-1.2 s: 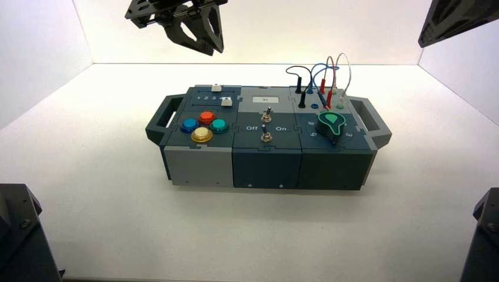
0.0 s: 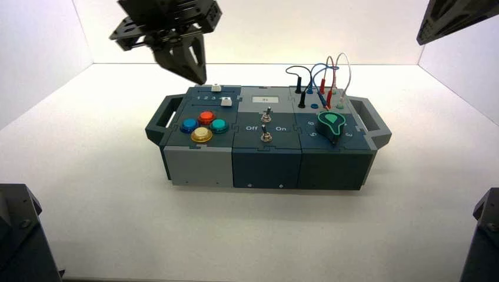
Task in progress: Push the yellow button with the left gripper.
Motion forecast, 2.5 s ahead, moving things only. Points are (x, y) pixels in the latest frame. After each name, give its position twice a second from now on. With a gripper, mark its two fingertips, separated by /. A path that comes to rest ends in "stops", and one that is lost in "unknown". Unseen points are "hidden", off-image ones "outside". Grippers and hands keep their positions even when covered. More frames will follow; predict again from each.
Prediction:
robot's left gripper: (200, 79)/(200, 79) (183, 80)/(183, 80) (183, 110)/(183, 110) (194, 127)/(194, 127) (199, 132)/(200, 132) (205, 136)/(205, 136)
robot's right gripper: (439, 35)/(440, 35) (433, 32)/(433, 32) (433, 28)/(434, 28) (434, 27)/(434, 27) (437, 23)/(437, 24) (439, 23)/(440, 23)

